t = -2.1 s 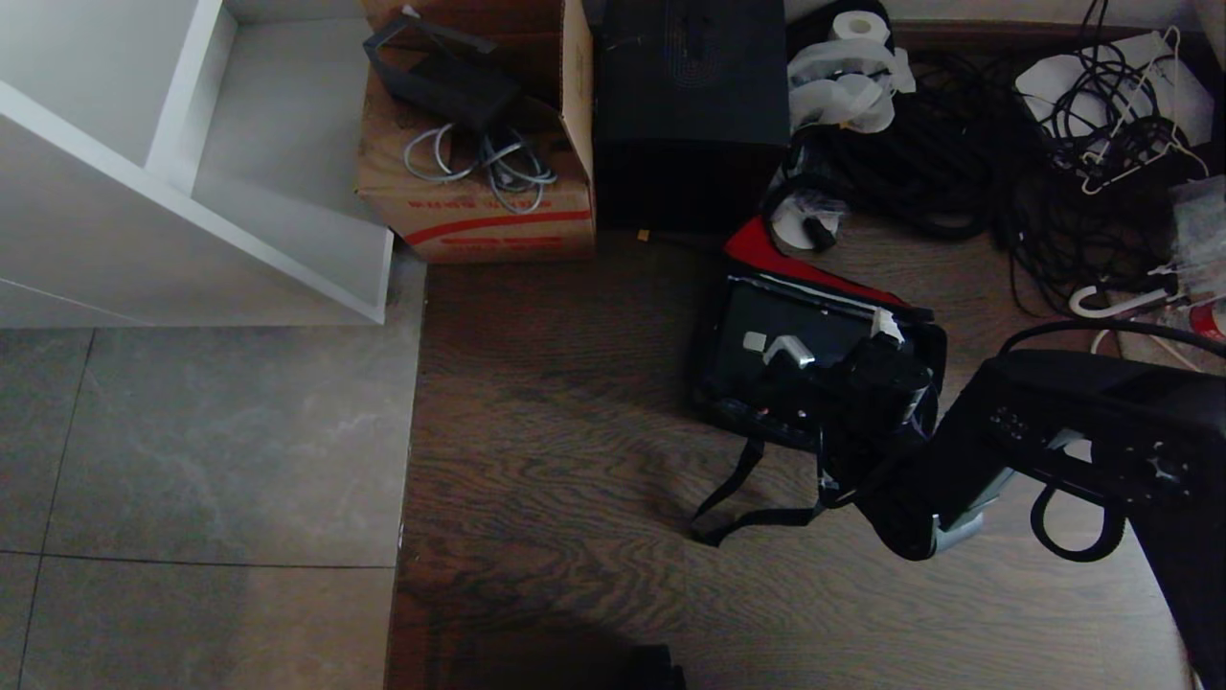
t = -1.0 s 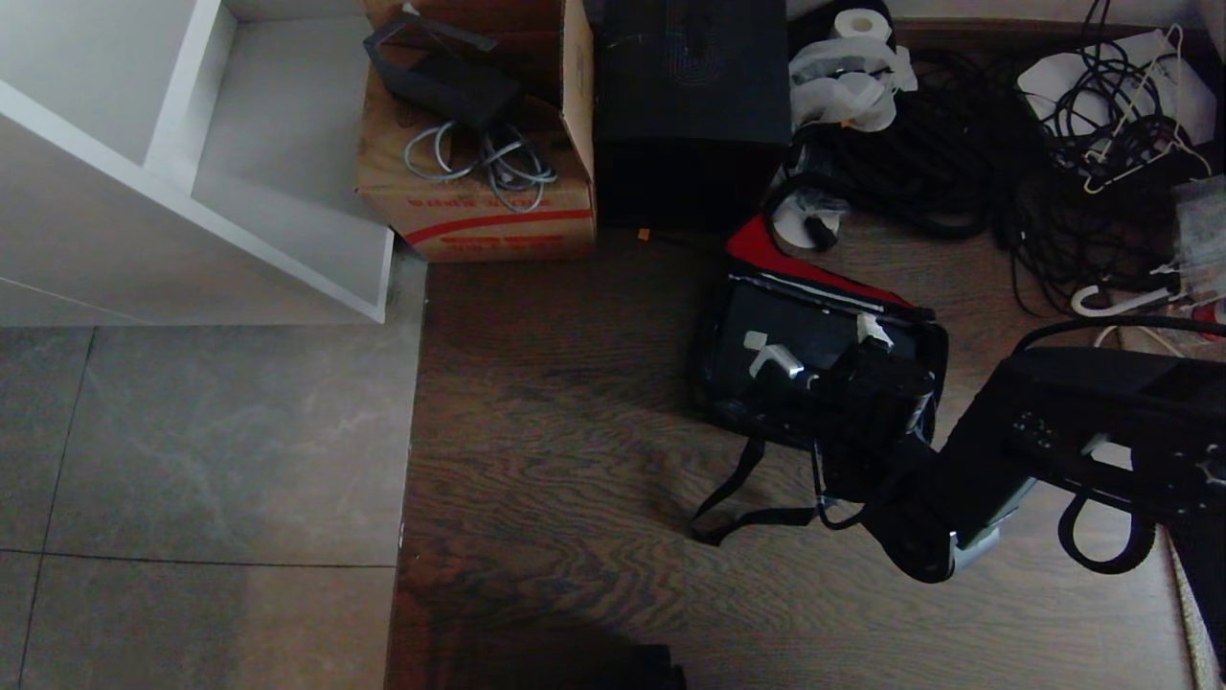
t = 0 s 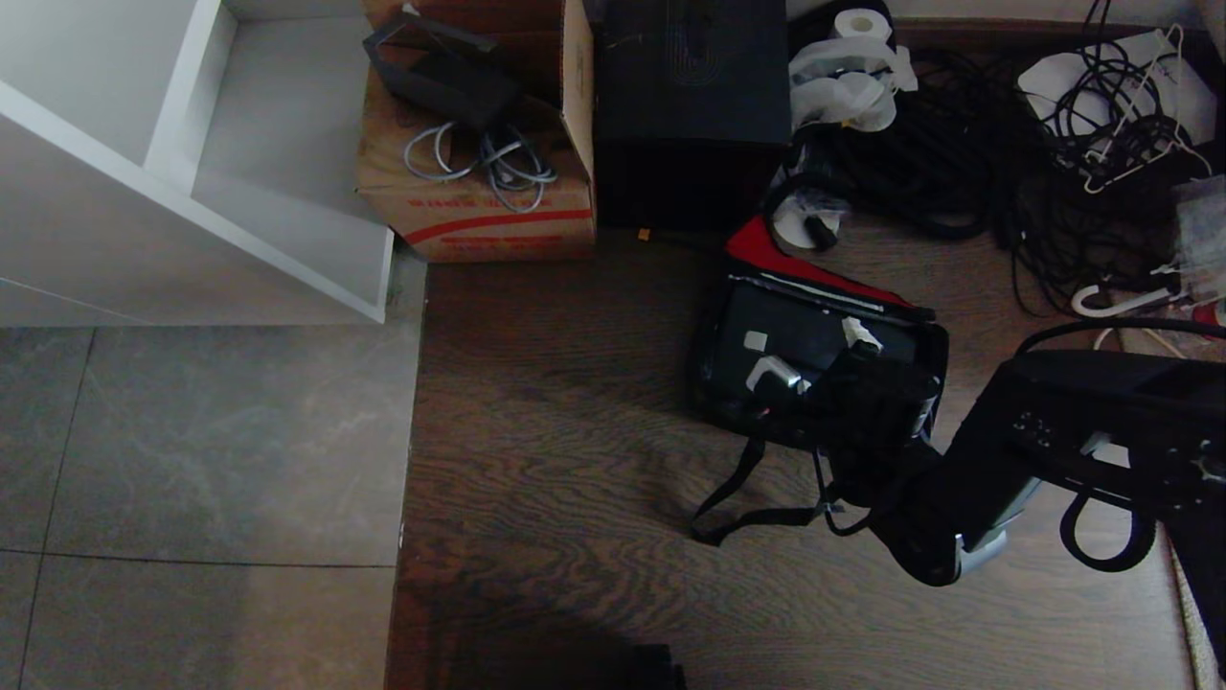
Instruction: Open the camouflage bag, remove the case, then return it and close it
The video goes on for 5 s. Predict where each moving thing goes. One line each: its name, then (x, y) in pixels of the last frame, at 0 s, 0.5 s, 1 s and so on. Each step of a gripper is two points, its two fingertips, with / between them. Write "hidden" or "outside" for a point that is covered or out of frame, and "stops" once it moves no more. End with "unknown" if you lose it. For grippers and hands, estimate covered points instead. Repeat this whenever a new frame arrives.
camouflage bag with red-lined lid: (816, 358) (816, 358) (816, 358) (816, 358) (816, 358) (820, 349) (827, 335) (833, 322) (833, 324) (825, 333) (802, 361)
black case with handle: (816, 366) (816, 366) (816, 366) (816, 366) (816, 366) (819, 357) (825, 342) (831, 328) (831, 330) (823, 341) (800, 373)
robot's right gripper: (810, 373)/(857, 313) (820, 357)/(873, 296) (822, 350)/(877, 288) (817, 363)/(867, 304) (817, 363)/(867, 305) (831, 337)/(884, 283) (844, 295)/(906, 245) (852, 293)/(900, 256) (863, 298)/(867, 295) (854, 304)/(857, 301) (833, 330)/(837, 327)

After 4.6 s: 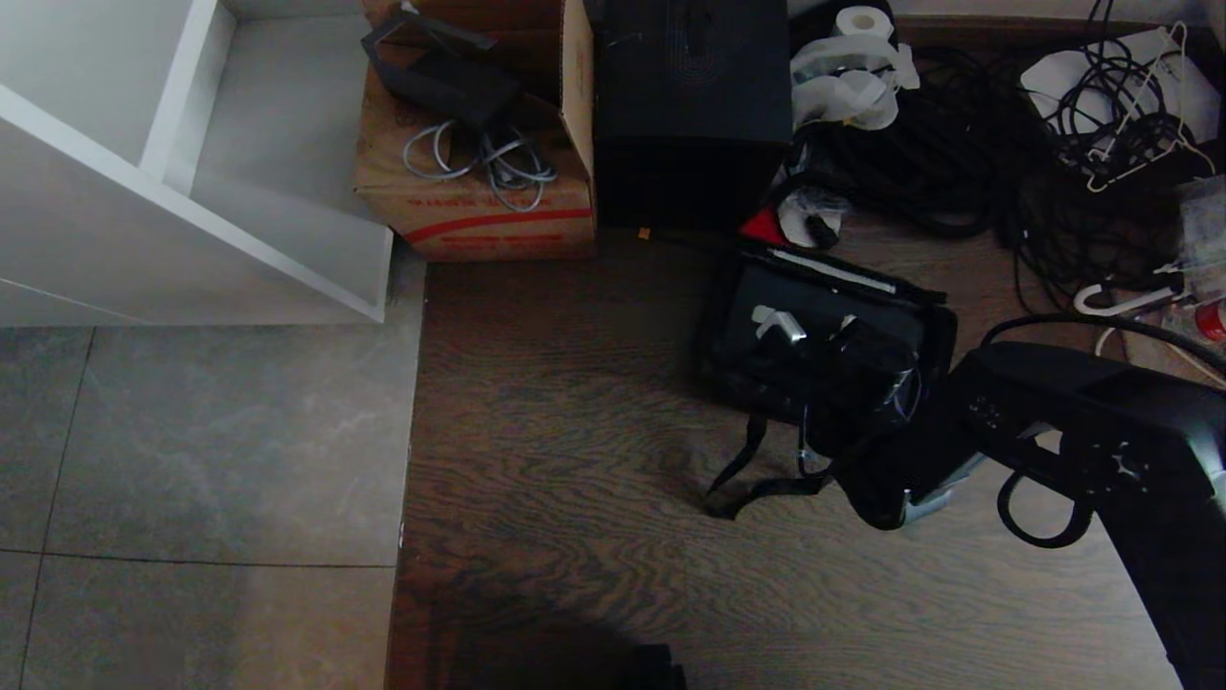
camouflage bag with red-lined lid: (824, 335) (797, 368) (795, 374) (794, 376) (794, 374) (795, 372) (796, 371) (800, 369) (812, 362) (819, 348) (823, 339)
black case with handle: (822, 343) (795, 381) (795, 388) (794, 389) (794, 386) (795, 381) (796, 380) (799, 379) (812, 372) (825, 348) (839, 323)
robot's right gripper: (850, 309)/(853, 306) (829, 343)/(832, 339) (816, 380)/(829, 366) (799, 402)/(831, 367) (801, 372)/(841, 334) (822, 340)/(872, 301) (834, 341)/(887, 303) (845, 346)/(872, 325) (850, 334)/(856, 329) (880, 274)/(887, 269) (897, 238)/(905, 231)

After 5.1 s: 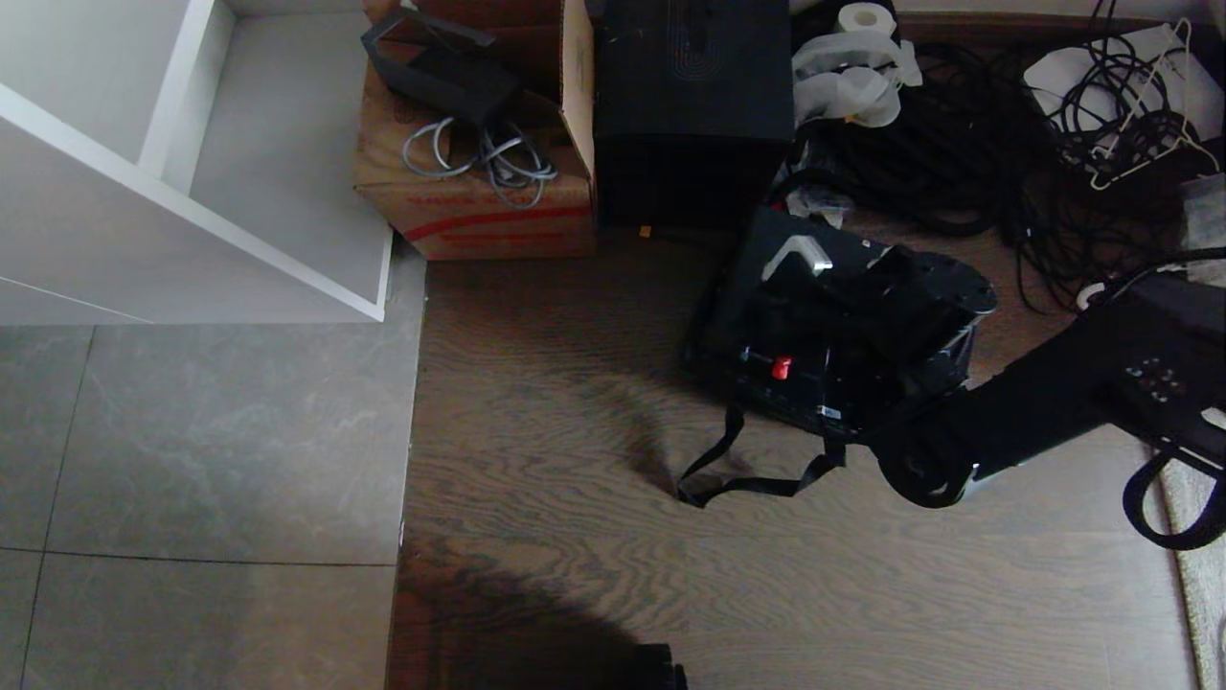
camouflage bag with red-lined lid: (824, 337) (822, 335) (822, 335) (822, 335) (822, 335) (822, 335) (822, 335) (805, 344) (753, 375) (727, 392) (726, 393)
black case with handle: (841, 320) (871, 306) (927, 295) (1002, 298) (1050, 297) (1074, 282) (1042, 285) (989, 301) (930, 320) (909, 329) (912, 335)
robot's right gripper: (900, 235)/(908, 228) (947, 211)/(958, 203) (1042, 207)/(1054, 199) (1151, 219)/(1164, 211) outside outside outside (1125, 241)/(1134, 235) (1012, 247)/(1020, 241) (984, 261)/(992, 254) (994, 274)/(1001, 269)

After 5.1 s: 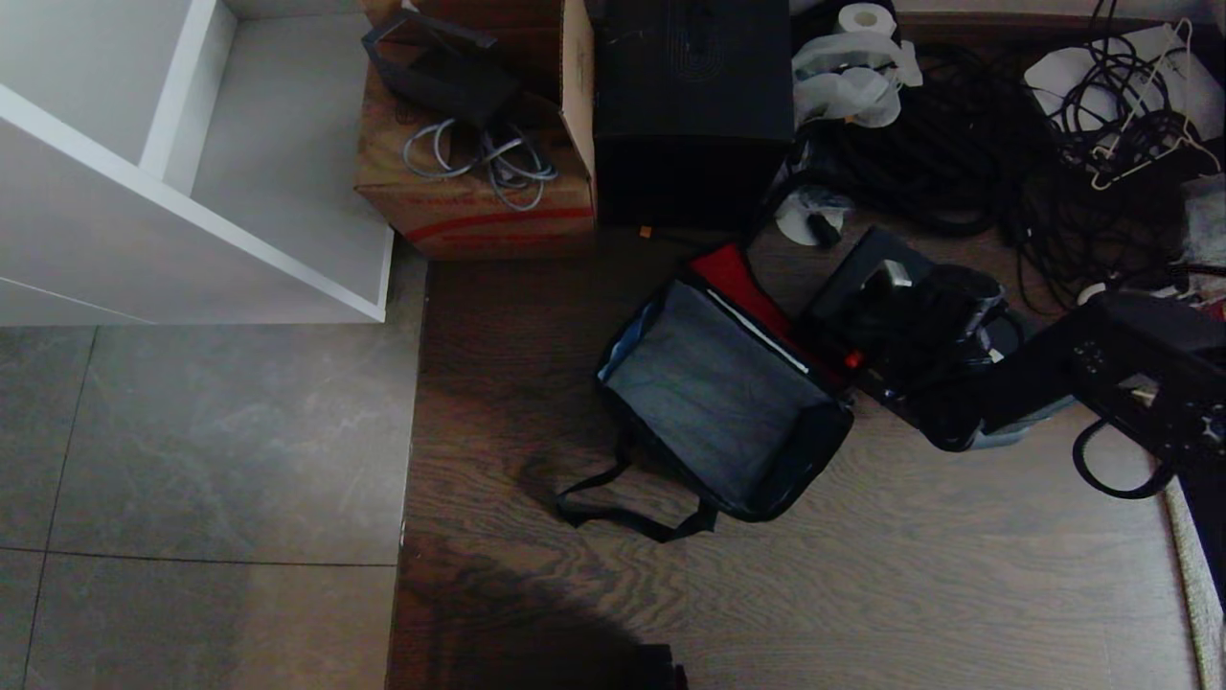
robot's right gripper: (993, 278)/(1001, 272) (950, 342)/(988, 310) (933, 373)/(977, 332) (1052, 344)/(1054, 342) outside outside outside outside stops

